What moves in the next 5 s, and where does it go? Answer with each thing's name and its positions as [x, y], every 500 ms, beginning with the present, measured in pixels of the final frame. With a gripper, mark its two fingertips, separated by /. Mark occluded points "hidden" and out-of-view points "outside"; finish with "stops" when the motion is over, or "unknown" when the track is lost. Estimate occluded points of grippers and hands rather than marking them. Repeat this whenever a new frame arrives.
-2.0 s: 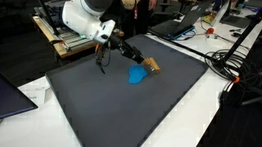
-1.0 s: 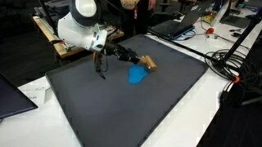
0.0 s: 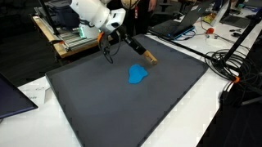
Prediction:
wooden hand roller: [150, 57] [146, 53] [147, 49] [150, 49] [152, 49] [154, 49] [152, 52] [150, 54] [148, 57] [146, 59] [146, 61]
gripper: [139, 50]/[136, 46] [140, 42]/[137, 38] [144, 34]/[143, 29] [153, 24]/[155, 19] [155, 29]/[160, 25] [157, 30]/[162, 29] [156, 31]/[161, 30] [153, 35]/[159, 35] [153, 39]/[160, 40] [152, 42]/[160, 45] [152, 43]/[160, 48]

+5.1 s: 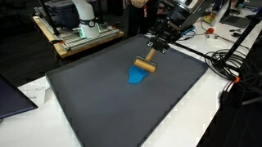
wooden hand roller: [147, 61] [146, 61] [143, 60] [142, 64] [141, 68] [140, 71] [139, 73] [138, 74] [139, 72] [139, 70] [139, 68]
gripper: [153, 43]/[160, 48] [153, 44]/[161, 49] [151, 41]/[158, 47] [152, 43]/[159, 49] [150, 48]/[156, 54] [150, 52]/[156, 58] [149, 57]/[154, 62] [150, 55]/[156, 61] [151, 49]/[158, 54] [147, 49]/[155, 54] [141, 48]/[149, 52]

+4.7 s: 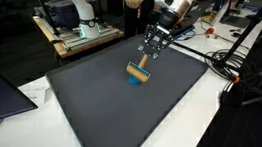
wooden hand roller: [140, 70] [138, 68] [137, 65] [136, 63] [138, 58] [141, 56] [140, 58] [138, 65] stops
gripper: [145, 49]/[153, 54] [139, 47]/[148, 51] [136, 45]/[145, 48] [133, 43]/[142, 45] [134, 39]/[143, 39] [136, 38]/[144, 36] [135, 42]/[143, 40] [134, 50]/[142, 48] [136, 53]/[144, 51] stops

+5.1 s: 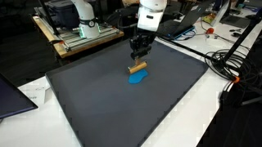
wooden hand roller: [138, 65] [137, 65] [137, 65] [137, 65] [137, 64] [133, 62] [127, 58] [121, 54] [120, 53] [120, 51] [124, 49]
gripper: [136, 54]/[143, 51] [136, 54]/[143, 51] [137, 54]/[143, 51] [137, 55]/[144, 52] [137, 55]/[144, 52] [137, 55]/[143, 52] [136, 54]/[142, 51] [125, 52]/[131, 49] [122, 51]/[128, 49] [119, 47]/[126, 45] [116, 37]/[123, 35]

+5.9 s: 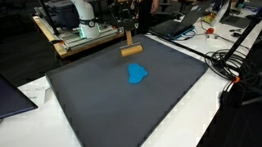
wooden hand roller: [131, 47] [135, 49] [137, 52] [137, 56] [136, 58] [135, 60] stops
gripper: [123, 28]/[132, 26] [129, 28]/[137, 27] [132, 32]/[141, 31] [135, 38]/[144, 38] [139, 41]/[147, 42] [136, 42]/[144, 43] [137, 39]/[145, 41] [140, 39]/[148, 40] [141, 41]/[148, 43] stops

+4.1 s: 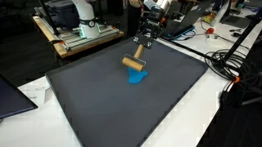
wooden hand roller: [135, 61] [134, 61] [135, 60] [136, 58] [136, 56] [137, 57] [139, 56] [142, 57] [144, 59] [148, 62] [150, 63]
gripper: [140, 41]/[148, 44] [141, 43]/[148, 46] [142, 40]/[149, 43] [141, 37]/[150, 39] [137, 34]/[146, 36] [137, 34]/[146, 36] [138, 33]/[147, 34] [140, 34]/[149, 33] [139, 39]/[150, 37] [143, 45]/[152, 42] [145, 48]/[154, 44]

